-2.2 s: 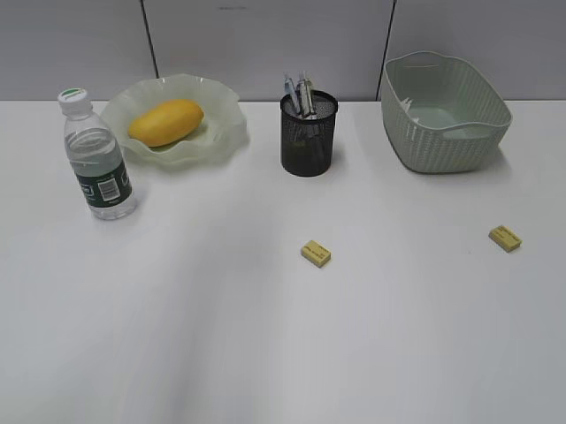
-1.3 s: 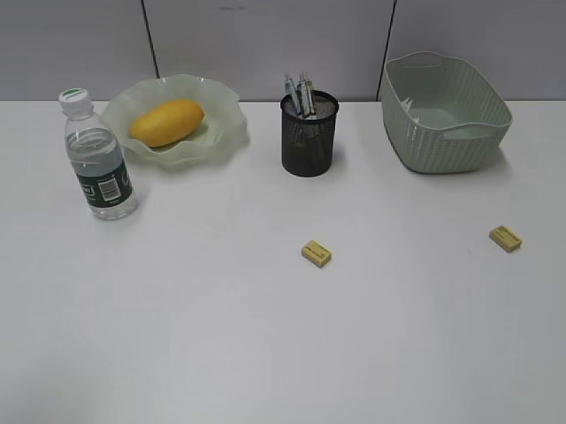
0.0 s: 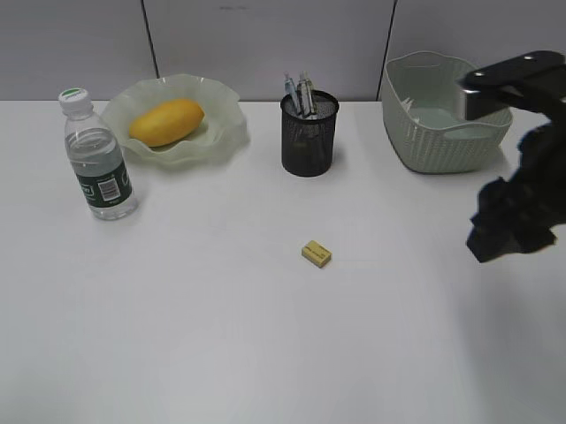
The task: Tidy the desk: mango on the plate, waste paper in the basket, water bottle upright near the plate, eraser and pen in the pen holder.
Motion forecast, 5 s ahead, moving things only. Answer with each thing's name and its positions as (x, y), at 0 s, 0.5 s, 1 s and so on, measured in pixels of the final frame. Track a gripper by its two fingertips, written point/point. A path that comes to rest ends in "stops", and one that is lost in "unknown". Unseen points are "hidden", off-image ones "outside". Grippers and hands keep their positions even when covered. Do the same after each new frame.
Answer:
yellow eraser: hidden hidden (505, 238) (505, 238) (501, 238) (492, 236) (457, 207) (366, 68) (325, 61) hidden hidden
robot's right gripper: (481, 249)/(521, 228) (458, 201)/(493, 191) (523, 186)/(560, 182) (497, 232)/(536, 227) (476, 241)/(511, 234) (487, 238)/(503, 236) (445, 206)/(461, 204) (329, 22)/(345, 21) (311, 52)/(326, 51) (303, 110)/(317, 109) (298, 86)/(329, 83)

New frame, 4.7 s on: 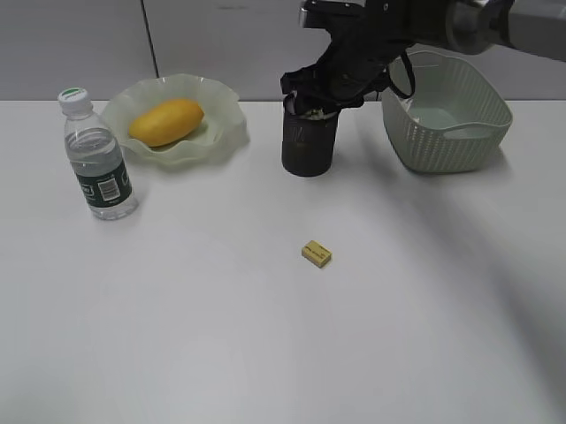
robot's left gripper: outside outside outside outside outside outside outside outside (103, 151)/(149, 167) (241, 190)/(283, 212) (285, 208)/(335, 235)
robot's right gripper: (297, 110)/(322, 109) (299, 44)/(332, 41) outside (418, 97)/(460, 86) outside outside outside outside outside stops

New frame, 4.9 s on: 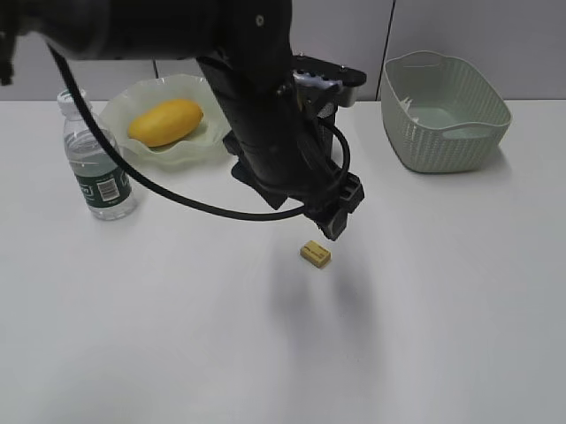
yellow eraser: (316, 254) (316, 254) (316, 254) (316, 254) (310, 250) (327, 160) (313, 92) hidden hidden (304, 144) (304, 144)
robot's left gripper: (283, 202)/(334, 229) (288, 219)/(332, 246) (295, 239)/(334, 264) (297, 242)/(327, 261) (304, 242)/(322, 255) (322, 152)/(342, 162) (306, 61)/(326, 68) (296, 82)/(325, 92) (284, 85)/(320, 98) outside/(323, 1) outside

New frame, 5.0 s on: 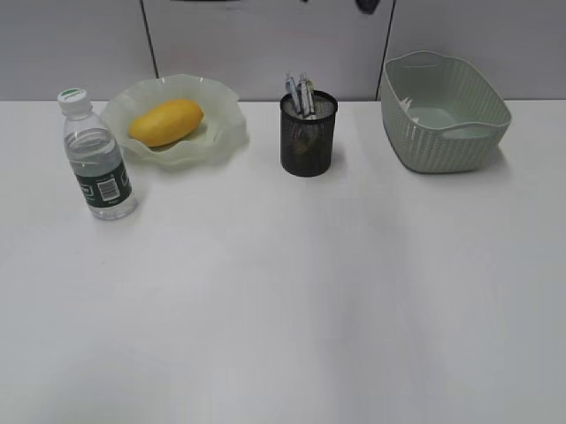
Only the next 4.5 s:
robot's left gripper: outside (96, 112)/(151, 143) outside outside outside outside outside outside outside outside

